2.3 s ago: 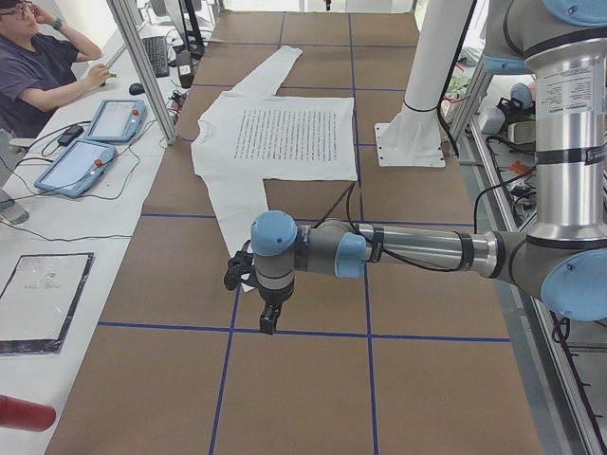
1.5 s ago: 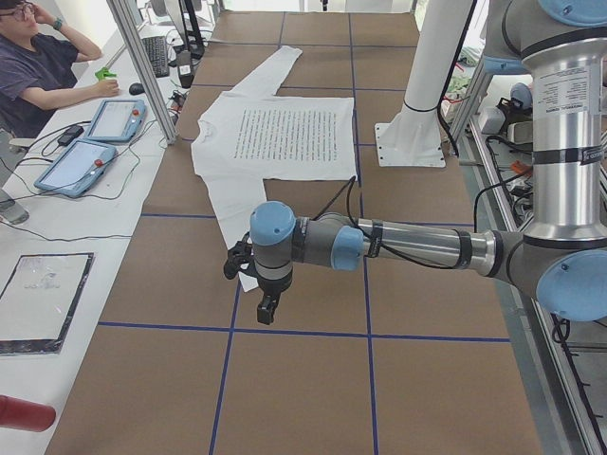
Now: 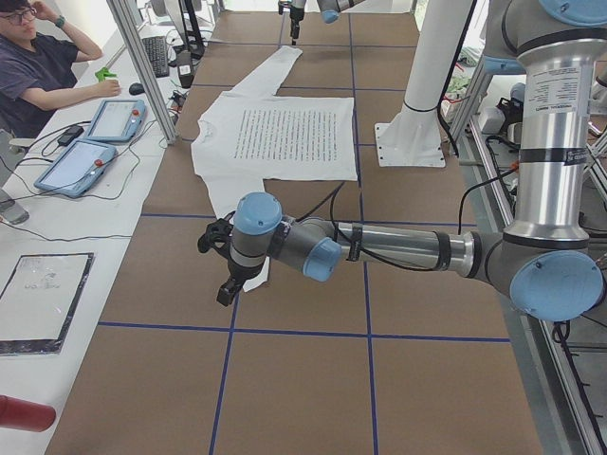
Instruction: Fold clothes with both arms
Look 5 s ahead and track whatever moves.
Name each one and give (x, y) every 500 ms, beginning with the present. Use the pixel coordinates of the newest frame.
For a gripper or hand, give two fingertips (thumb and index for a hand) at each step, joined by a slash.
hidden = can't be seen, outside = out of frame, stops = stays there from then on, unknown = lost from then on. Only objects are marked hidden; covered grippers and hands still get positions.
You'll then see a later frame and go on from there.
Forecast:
hand on the left: (32, 11)/(27, 5) (36, 9)/(32, 2) (42, 7)/(37, 1) (47, 4)/(43, 0) (50, 13)/(45, 9) (53, 22)/(47, 18) (55, 31)/(48, 27) stops
robot's left gripper: (228, 301)/(249, 274) (228, 301)/(249, 275) (228, 300)/(249, 274) (228, 301)/(249, 275) (228, 300)/(249, 274) (231, 306)/(252, 279) (243, 323)/(261, 294) (251, 329)/(265, 299) stops
robot's right gripper: (293, 45)/(292, 37) (295, 50)/(295, 43) (297, 52)/(296, 46) (297, 53)/(297, 48) (296, 51)/(296, 51) (286, 45)/(286, 45) (271, 36)/(271, 36) (253, 42)/(253, 42) (249, 82)/(249, 82) (242, 105)/(242, 105) (240, 121)/(240, 121)

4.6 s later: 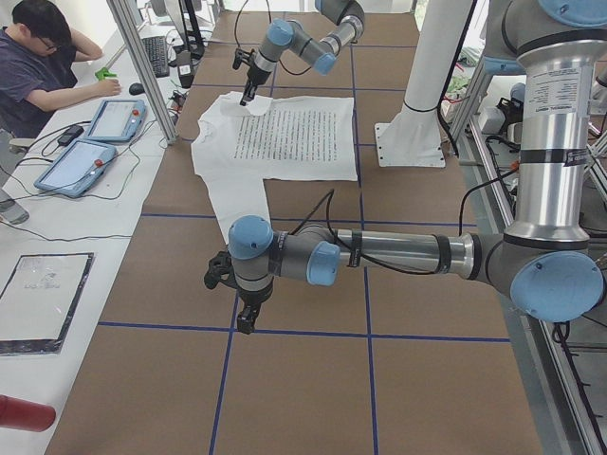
robot's left gripper: (251, 328)/(265, 297) (251, 328)/(265, 297) (251, 328)/(265, 298) (251, 328)/(265, 298) (251, 328)/(265, 297) (239, 317)/(255, 287) (218, 296)/(238, 269) (219, 291)/(238, 265) (233, 295)/(245, 268) (252, 292)/(258, 268) (261, 286)/(266, 266)
robot's right gripper: (240, 107)/(240, 107) (242, 125)/(242, 125) (253, 136)/(253, 135) (258, 143)/(258, 137) (253, 142)/(253, 127) (240, 124)/(242, 111) (244, 88)/(244, 77) (269, 53)/(266, 44) (289, 33)/(285, 25) stops

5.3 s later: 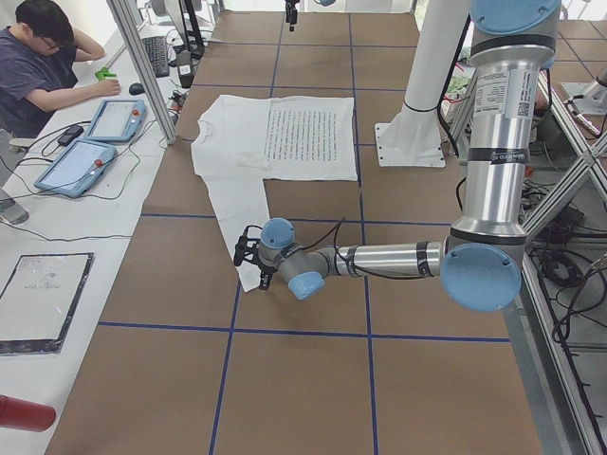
white long-sleeved printed shirt: (266, 157) (266, 156) (266, 155) (267, 154) (268, 150) (270, 144) (272, 139) stops
robot's left gripper: (263, 284)/(267, 266) (264, 284)/(268, 269) (265, 275)/(266, 274) (261, 240)/(261, 239) (252, 175)/(252, 174) (247, 113)/(247, 112) (248, 83)/(248, 83) (261, 87)/(261, 86) (284, 103)/(284, 102) (293, 112)/(292, 98) (288, 127)/(289, 106)
robot's right gripper: (291, 32)/(288, 23) (291, 32)/(288, 23) (291, 32)/(288, 23) (291, 32)/(288, 23) (291, 32)/(288, 23) (291, 31)/(288, 23) (291, 31)/(288, 23) (291, 31)/(288, 23) (291, 32)/(288, 23) (290, 32)/(287, 24) (281, 44)/(280, 36)

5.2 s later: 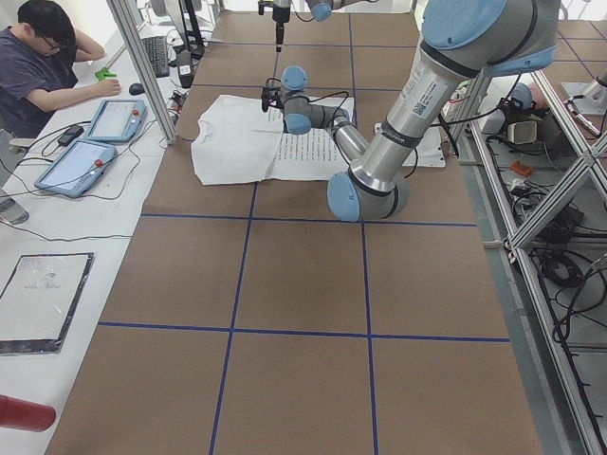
robot's left gripper: (285, 130)/(287, 109) (276, 141)/(283, 122) (263, 158)/(275, 139) (262, 161)/(274, 142) (263, 161)/(274, 142) (263, 161)/(274, 142) (263, 161)/(275, 142) (263, 161)/(275, 142) (264, 159)/(275, 140) (266, 159)/(276, 138) (292, 159)/(298, 139)
robot's right gripper: (278, 52)/(278, 44) (275, 76)/(276, 65) (269, 106)/(271, 91) (269, 125)/(271, 108) (270, 132)/(272, 114) (274, 131)/(276, 112) (277, 129)/(277, 110) (275, 114)/(272, 95) (268, 99)/(262, 80) (283, 89)/(279, 74) (307, 77)/(306, 65)

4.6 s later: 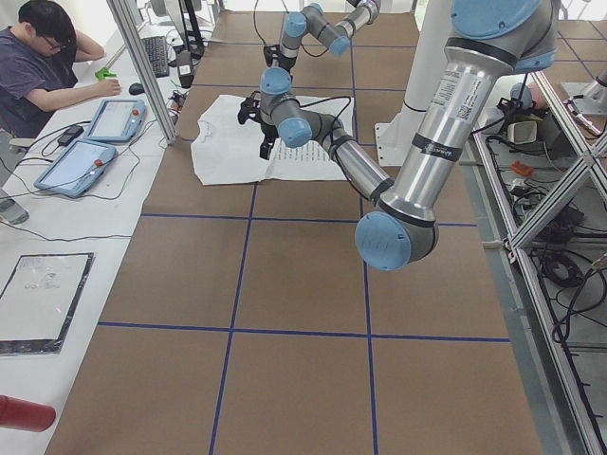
robot's left gripper: (270, 159)/(279, 138) (299, 161)/(303, 141) (329, 172)/(329, 154) (339, 181)/(339, 165) (344, 180)/(344, 170) (347, 181)/(347, 172) (349, 180)/(349, 174) (352, 179)/(352, 177) (352, 175)/(352, 175) (351, 167)/(351, 166) (351, 162)/(351, 162)
robot's right gripper: (289, 84)/(285, 69) (312, 78)/(311, 68) (327, 88)/(326, 78) (329, 90)/(327, 79) (329, 90)/(327, 79) (329, 91)/(327, 80) (329, 91)/(328, 80) (329, 91)/(328, 81) (330, 91)/(329, 80) (335, 93)/(334, 83) (345, 99)/(345, 91)

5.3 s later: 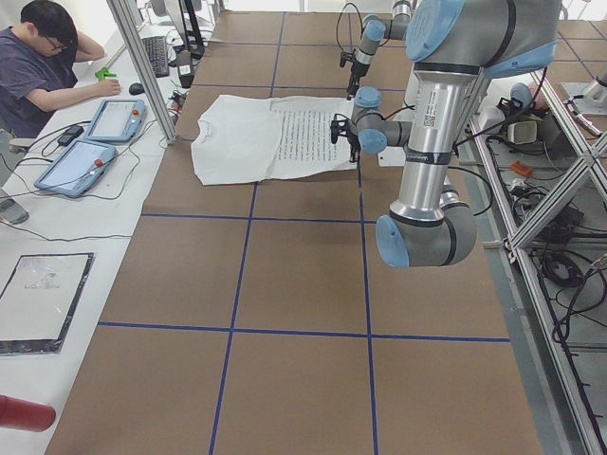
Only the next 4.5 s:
white long-sleeved printed shirt: (272, 138) (272, 138) (272, 137) (272, 137) (279, 139) (291, 141) (281, 143) (272, 145) stops
robot's left gripper: (351, 161)/(351, 161) (351, 159)/(351, 159) (351, 159)/(351, 159) (352, 158)/(352, 158) (368, 141)/(368, 141) (366, 120)/(366, 120) (312, 122)/(312, 121) (278, 131)/(278, 131) (258, 154)/(258, 154) (250, 169)/(250, 169)
robot's right gripper: (349, 101)/(348, 94) (350, 103)/(350, 97) (350, 101)/(350, 99) (349, 98)/(349, 98) (357, 80)/(357, 80) (352, 60)/(352, 60) (312, 58)/(312, 57) (282, 50)/(283, 50) (263, 67)/(263, 67) (255, 85)/(255, 85)

